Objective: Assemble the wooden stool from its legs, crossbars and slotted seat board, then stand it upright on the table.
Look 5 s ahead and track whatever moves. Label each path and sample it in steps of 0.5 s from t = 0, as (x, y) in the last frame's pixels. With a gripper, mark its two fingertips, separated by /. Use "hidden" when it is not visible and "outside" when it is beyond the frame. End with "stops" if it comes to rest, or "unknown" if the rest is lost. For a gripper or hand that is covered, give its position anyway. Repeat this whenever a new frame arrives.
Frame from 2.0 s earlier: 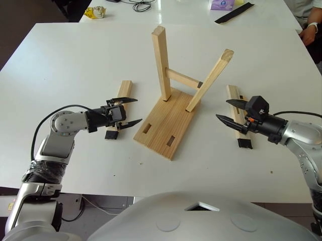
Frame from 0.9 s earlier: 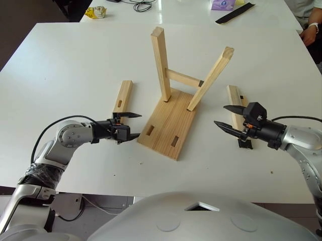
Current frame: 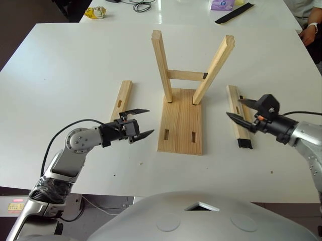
short wooden crossbar: (247, 112) (247, 112) (247, 112) (247, 112) (248, 111) (246, 112) (248, 109) (247, 92) (228, 58) (207, 35) (185, 56)
left gripper: (150, 110)/(154, 130) (134, 92)/(146, 109) (134, 87)/(148, 104) (136, 88)/(150, 105) (137, 89)/(150, 106) (138, 88)/(151, 105) (133, 82)/(148, 99) (134, 66)/(149, 83) (153, 47)/(164, 64) (173, 35)/(181, 54) (194, 49)/(201, 73)
right gripper: (238, 100)/(226, 112) (251, 107)/(246, 109) (258, 117)/(247, 114) (258, 120)/(244, 117) (256, 120)/(241, 119) (254, 120)/(241, 120) (257, 116)/(246, 118) (255, 101)/(245, 103) (238, 72)/(231, 76) (220, 53)/(216, 60) (203, 73)/(202, 84)

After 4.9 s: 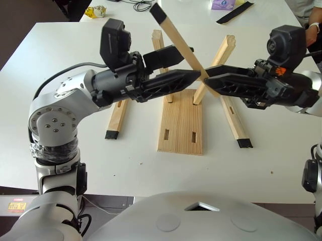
short wooden crossbar: (186, 51) (182, 78) (181, 77) (180, 78) (180, 82) (165, 83) (126, 83) (113, 88) (103, 90) (106, 100) (111, 106)
left gripper: (194, 49)/(201, 73) (195, 50)/(203, 71) (193, 59)/(199, 80) (192, 68)/(196, 80) (192, 75)/(194, 85) (175, 77)/(178, 87) (137, 79)/(139, 90) (121, 83)/(123, 94) (111, 85)/(113, 95) (113, 94)/(114, 104) (117, 101)/(119, 110)
right gripper: (205, 70)/(204, 80) (198, 87)/(195, 98) (199, 86)/(197, 97) (199, 87)/(197, 98) (198, 89)/(198, 102) (200, 92)/(200, 107) (207, 100)/(203, 116) (212, 97)/(205, 113) (212, 101)/(204, 115) stops

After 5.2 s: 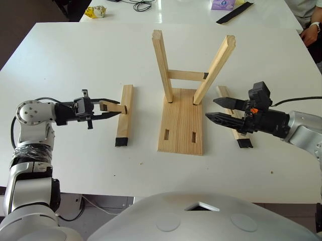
short wooden crossbar: (113, 107) (112, 98) (112, 103) (112, 108) (112, 110) (113, 110) (114, 110) (115, 112) (113, 113) stops
slotted wooden leg: (125, 115) (124, 115) (124, 115) (123, 119) (123, 124) (124, 123) (126, 124) (125, 126) stops
left gripper: (120, 103)/(122, 112) (120, 94)/(121, 103) (119, 98)/(121, 107) (120, 104)/(120, 113) (120, 107)/(120, 116) (121, 107)/(122, 116) (124, 110)/(125, 120) (122, 107)/(129, 125) (118, 102)/(125, 124) (117, 80)/(127, 104) (119, 69)/(130, 92)
right gripper: (213, 100)/(205, 114) (212, 101)/(204, 115) (212, 101)/(204, 115) (212, 102)/(204, 115) (210, 103)/(202, 116) (208, 103)/(200, 117) (208, 103)/(200, 117) (208, 105)/(199, 119) (210, 102)/(202, 116) (212, 100)/(203, 115) (210, 99)/(202, 114)

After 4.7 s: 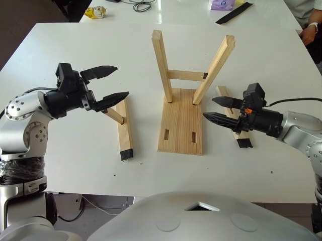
short wooden crossbar: (112, 113) (112, 113) (112, 113) (116, 111) (114, 111) (113, 111) (112, 111) (106, 101) (91, 80) (83, 67) hidden
slotted wooden leg: (124, 127) (124, 127) (124, 127) (125, 127) (124, 127) (124, 127) (124, 127) (118, 118) (106, 100) (107, 63) (128, 1)
left gripper: (118, 68)/(129, 92) (119, 70)/(131, 91) (118, 70)/(131, 88) (102, 47)/(117, 63) (81, 89)/(95, 95) (96, 108)/(112, 111) (111, 126)/(130, 126) (110, 125)/(129, 124) (97, 105)/(112, 104) (96, 67)/(109, 66) (113, 0)/(127, 0)
right gripper: (212, 99)/(203, 114) (210, 99)/(201, 114) (208, 98)/(199, 112) (213, 99)/(202, 113) (229, 104)/(215, 116) (230, 99)/(215, 111) (230, 94)/(214, 107) (231, 89)/(215, 102) (233, 84)/(218, 95) (241, 68)/(228, 78) (257, 35)/(249, 45)

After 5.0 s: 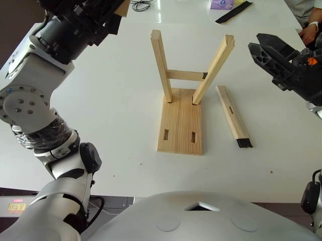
short wooden crossbar: hidden (187, 1) (200, 8) (189, 10) (181, 13) (181, 15) (187, 15) (188, 81) (187, 110) (186, 117) (185, 122)
slotted wooden leg: (128, 1) (200, 21) (229, 41) (225, 44) (224, 48) (228, 49) (234, 44) (231, 89) (229, 110) (227, 116) (226, 120)
left gripper: (113, 0)/(127, 0) (174, 33)/(184, 48) (186, 59)/(195, 77) (186, 62)/(195, 80) (187, 66)/(195, 84) (184, 73)/(192, 92) (176, 84)/(183, 106) (152, 86)/(159, 107) (137, 80)/(145, 100) (131, 72)/(140, 90) (132, 68)/(141, 87)
right gripper: (257, 35)/(249, 45) (235, 25)/(242, 47) (231, 44)/(229, 62) (230, 43)/(225, 58) (228, 43)/(220, 56) (227, 44)/(218, 57) (229, 44)/(221, 55) (219, 92)/(214, 104) (214, 113)/(211, 126) (211, 117)/(209, 131) (210, 120)/(209, 135)

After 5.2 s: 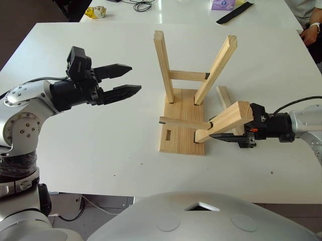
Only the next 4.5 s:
wooden stool seat with two legs: (187, 100) (179, 98) (179, 98) (174, 99) (177, 103) stops
short wooden crossbar: (185, 124) (177, 127) (177, 123) (173, 125) (173, 134) stops
slotted wooden leg: (225, 121) (216, 124) (214, 117) (210, 119) (212, 134) stops
pale slotted wooden leg: (233, 116) (233, 116) (233, 116) (233, 116) (233, 116) (233, 116) (233, 116) (234, 116) (238, 108) (254, 82)
left gripper: (132, 68)/(141, 87) (135, 67)/(145, 86) (140, 70)/(149, 88) (141, 70)/(150, 88) (138, 69)/(148, 87) (125, 65)/(137, 82) (120, 68)/(135, 83) (120, 64)/(136, 80) (107, 49)/(125, 61) (82, 14)/(103, 23)
right gripper: (209, 120)/(209, 136) (201, 122)/(201, 137) (200, 118)/(201, 132) (196, 119)/(197, 134) (208, 129)/(205, 151) (236, 115)/(228, 131) (248, 121)/(233, 126) (247, 124)/(234, 129) (250, 117)/(238, 121) (264, 95)/(250, 98)

